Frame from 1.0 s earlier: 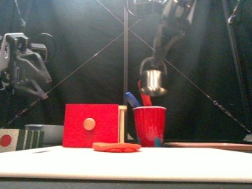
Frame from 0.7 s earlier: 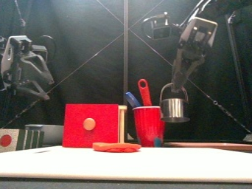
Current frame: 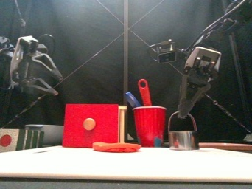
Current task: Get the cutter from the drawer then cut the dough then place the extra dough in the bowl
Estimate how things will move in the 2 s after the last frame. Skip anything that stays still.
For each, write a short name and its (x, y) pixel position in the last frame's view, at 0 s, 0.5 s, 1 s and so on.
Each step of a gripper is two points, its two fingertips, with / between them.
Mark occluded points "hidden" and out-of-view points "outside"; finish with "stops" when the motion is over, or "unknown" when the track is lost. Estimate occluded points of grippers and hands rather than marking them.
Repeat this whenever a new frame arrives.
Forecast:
left gripper: (62, 79)/(57, 94) (70, 72)/(65, 86) (82, 76)/(81, 78) (91, 89)/(88, 90) (98, 99)/(94, 100)
right gripper: (182, 118)/(180, 114) (167, 97)/(166, 95) (132, 90)/(131, 88) (105, 104)/(105, 100) (83, 115)/(84, 109)

